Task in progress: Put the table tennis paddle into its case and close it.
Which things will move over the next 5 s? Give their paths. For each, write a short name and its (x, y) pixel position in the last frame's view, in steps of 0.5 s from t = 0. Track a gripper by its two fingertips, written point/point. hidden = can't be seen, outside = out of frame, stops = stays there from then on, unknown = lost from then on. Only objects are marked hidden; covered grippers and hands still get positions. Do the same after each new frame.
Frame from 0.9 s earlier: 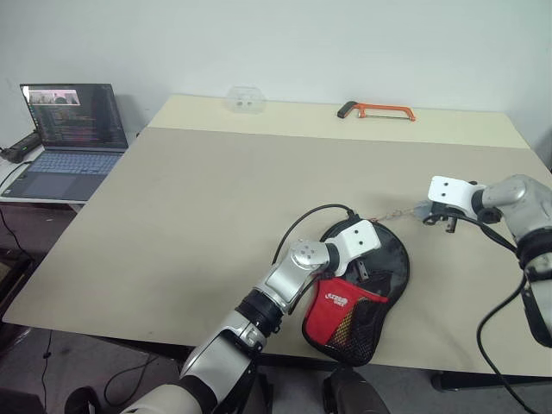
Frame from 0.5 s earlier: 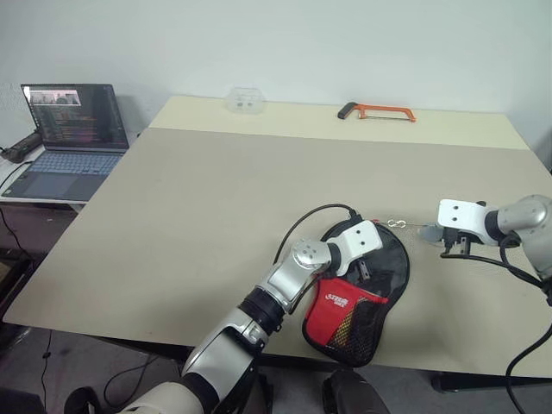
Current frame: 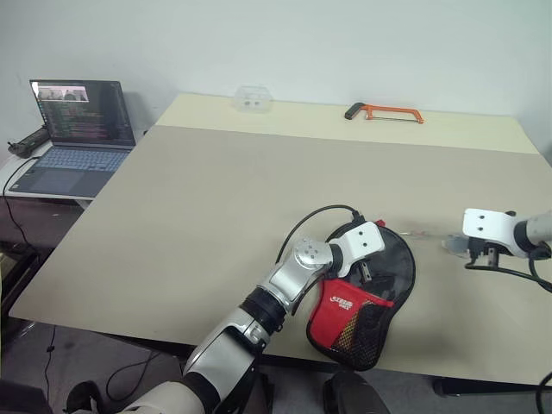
blue-gray zipper pull charm: (461, 246) (452, 286) (442, 326) (428, 358) (425, 386) (420, 408) hidden hidden (405, 301) (404, 295) (393, 275)
left gripper: (394, 278)/(388, 267) (392, 276)/(386, 266) (389, 275)/(384, 265) (389, 275)/(384, 265) (389, 275)/(384, 265) (389, 275)/(384, 265) (388, 275)/(383, 265) (386, 274)/(381, 264) (383, 275)/(378, 264) (379, 273)/(374, 261) (364, 258)/(353, 234)
right gripper: (454, 243)/(454, 248) (444, 285)/(445, 291) (435, 326)/(436, 333) (424, 358)/(427, 366) (422, 384)/(425, 392) (417, 405)/(421, 412) outside outside (394, 298)/(398, 307) (394, 293)/(397, 302) (405, 237)/(411, 268)

